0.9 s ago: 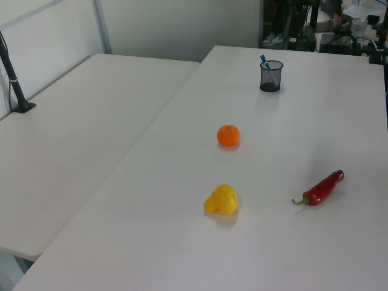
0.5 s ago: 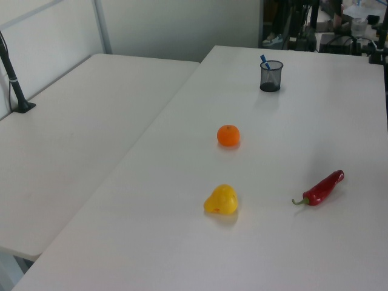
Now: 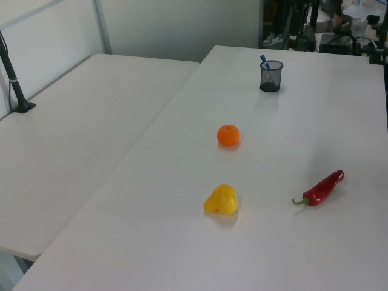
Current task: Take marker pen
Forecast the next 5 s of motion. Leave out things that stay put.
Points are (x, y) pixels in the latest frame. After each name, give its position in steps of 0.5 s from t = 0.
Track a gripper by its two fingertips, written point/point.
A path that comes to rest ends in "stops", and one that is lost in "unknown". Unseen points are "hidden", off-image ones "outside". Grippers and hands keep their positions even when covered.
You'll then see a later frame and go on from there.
blue and white marker pen: (269, 71) (269, 71) (269, 71) (269, 71) (269, 71) (269, 71) (269, 71) (269, 71) (269, 71) (272, 70) (272, 57)
gripper: (297, 36)/(291, 46) (286, 21)/(277, 30) (278, 17)/(268, 26) (283, 13)/(270, 22) (279, 19)/(267, 28) (277, 33)/(265, 42) (273, 44)/(262, 53) (270, 54)/(261, 62) (267, 55)/(259, 62) (264, 55)/(262, 57) (264, 42)/(261, 44)

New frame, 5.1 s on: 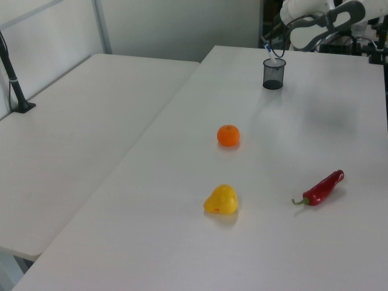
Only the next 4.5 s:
blue and white marker pen: (272, 56) (274, 41) (276, 45) (278, 74) (286, 107) (299, 139) (297, 161) (291, 170) stops
gripper: (264, 39)/(261, 41) (268, 10)/(265, 12) (265, 28)/(262, 30) (263, 61)/(262, 62) (264, 101)/(263, 103) (280, 134)/(279, 137) (275, 154)/(275, 157) (272, 149)/(271, 160) (271, 124)/(268, 138) (291, 71)/(287, 83)

